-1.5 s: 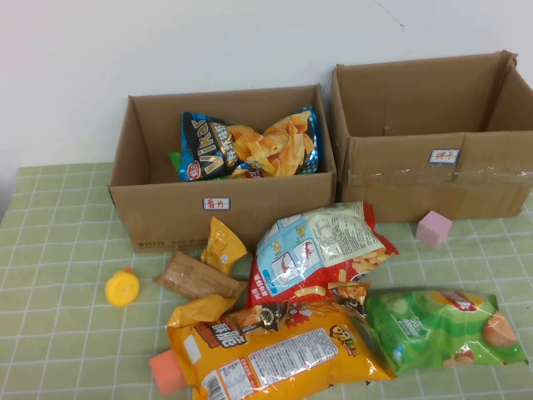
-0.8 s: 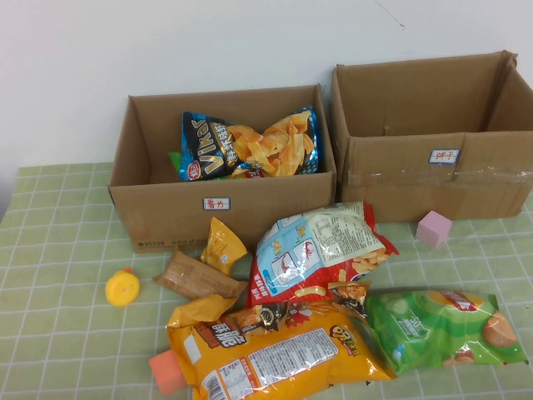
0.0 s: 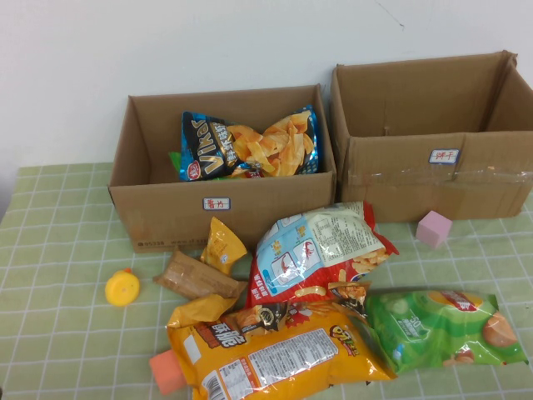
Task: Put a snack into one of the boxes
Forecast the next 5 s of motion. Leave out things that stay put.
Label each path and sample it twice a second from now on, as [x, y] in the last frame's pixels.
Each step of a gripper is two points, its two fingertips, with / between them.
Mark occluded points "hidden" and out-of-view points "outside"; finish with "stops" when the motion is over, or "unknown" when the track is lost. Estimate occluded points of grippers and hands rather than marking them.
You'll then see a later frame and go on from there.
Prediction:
robot's left gripper: outside outside [5, 304]/[5, 304] [137, 281]/[137, 281] [234, 295]/[263, 330] [278, 290]/[306, 331] [258, 298]/[286, 336] [269, 302]/[296, 334] [270, 324]/[294, 353] [268, 323]/[277, 335] [366, 156]/[379, 167]

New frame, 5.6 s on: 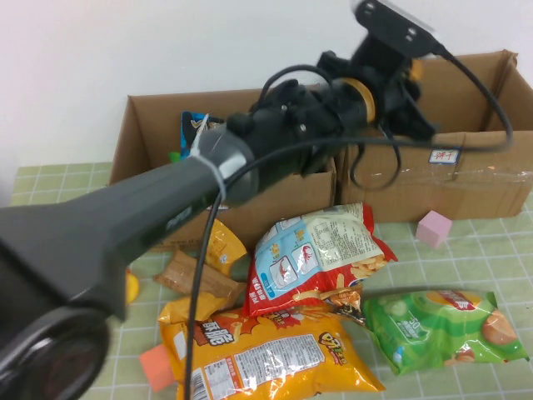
green Lay's chip bag: [441, 329] [441, 329] [441, 329] [441, 329] [441, 329] [441, 329] [441, 329] [442, 330] [445, 334] [447, 321] [432, 237]
red and blue snack bag: [315, 258] [315, 258] [315, 258] [315, 258] [315, 258] [315, 258] [315, 258] [315, 258] [315, 258] [311, 257] [298, 256]
robot's left gripper: [414, 73]/[428, 79] [375, 91]/[407, 100] [355, 16]/[362, 18] [354, 157]/[354, 157] [246, 271]/[247, 271] [164, 379]/[164, 379] [122, 397]/[122, 398] [120, 398]/[120, 398] [114, 397]/[114, 397] [102, 384]/[102, 385] [102, 383]/[102, 383]
robot's right gripper: outside outside outside outside outside outside [504, 295]/[508, 281] [445, 318]/[450, 284] [433, 353]/[436, 314] [448, 335]/[450, 322] [465, 228]/[469, 221]

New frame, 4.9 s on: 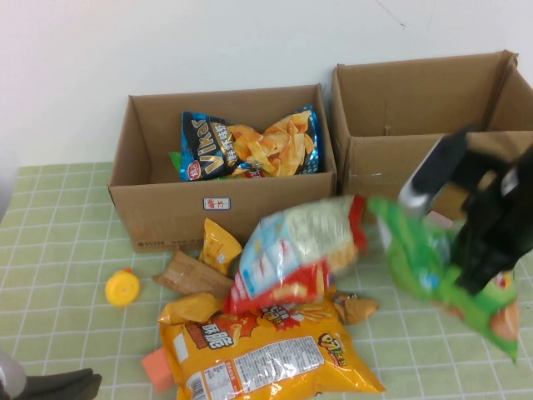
green Lay's chip bag: [446, 273] [372, 90] [266, 60] [268, 110] [266, 127] [264, 135] [262, 143] stops
red and blue snack bag: [295, 254] [310, 265] stops
robot's left gripper: [102, 383]/[102, 383] [104, 379]/[104, 379] [99, 368]/[100, 368] [82, 383]/[82, 383] [73, 389]/[73, 389] outside outside stops
robot's right gripper: [461, 257]/[466, 250] [389, 87]/[396, 81] [287, 49]/[292, 44] [289, 115]/[292, 110] [276, 134]/[291, 111] [307, 55]/[311, 51] outside [486, 58]/[487, 57] outside outside outside

